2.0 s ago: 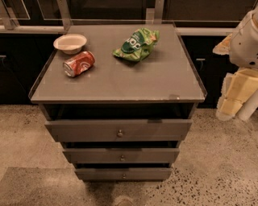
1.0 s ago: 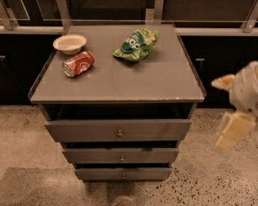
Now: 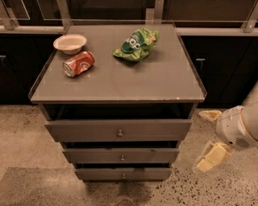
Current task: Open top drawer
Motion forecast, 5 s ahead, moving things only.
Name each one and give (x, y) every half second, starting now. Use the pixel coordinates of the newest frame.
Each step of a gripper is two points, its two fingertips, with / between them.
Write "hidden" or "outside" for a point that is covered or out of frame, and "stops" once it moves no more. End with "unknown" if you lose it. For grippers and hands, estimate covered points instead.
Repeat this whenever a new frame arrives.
robot gripper: (199, 113)/(196, 171) (186, 115)/(182, 167) (172, 115)/(169, 164) (170, 114)/(166, 162) (168, 113)/(163, 161) (168, 113)/(160, 159) (168, 113)/(159, 158) (165, 110)/(155, 152) (164, 110)/(156, 154) (165, 114)/(158, 159) (165, 116)/(160, 162)

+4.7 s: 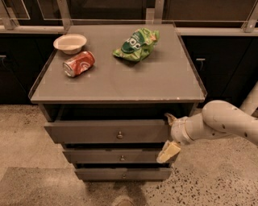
robot gripper: (165, 115)/(159, 161) (165, 116)/(160, 163) (166, 118)/(162, 164) (172, 122)/(175, 169) (179, 127)/(189, 174) (178, 124)/(192, 171) (169, 112)/(180, 156) (165, 107)/(175, 148) (165, 109)/(170, 152) (163, 112)/(164, 155) (159, 115)/(160, 154)

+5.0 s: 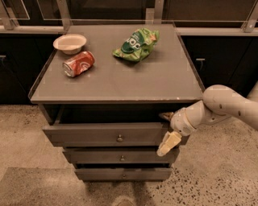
gray top drawer with metal knob: (120, 115) (120, 115) (120, 116) (119, 118) (119, 119) (119, 122) (119, 126) (119, 130) (119, 136) (118, 139) (118, 143)
robot gripper: (159, 115)/(160, 154) (159, 115)/(159, 155) (159, 117)/(160, 157) (159, 120)/(161, 159) (159, 121)/(162, 160) (165, 125)/(165, 167) (168, 129)/(166, 173) (169, 134)/(168, 178) (171, 140)/(169, 184) (165, 146)/(168, 190) (158, 151)/(167, 196)

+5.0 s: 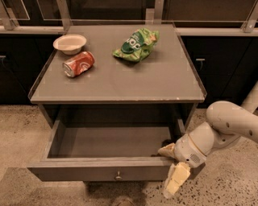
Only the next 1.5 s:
gray top drawer with metal knob: (118, 143) (117, 146) (117, 149) (117, 151)
robot gripper: (158, 151)/(167, 196) (171, 149)/(175, 198) (184, 147)/(182, 200) (192, 146)/(187, 201)

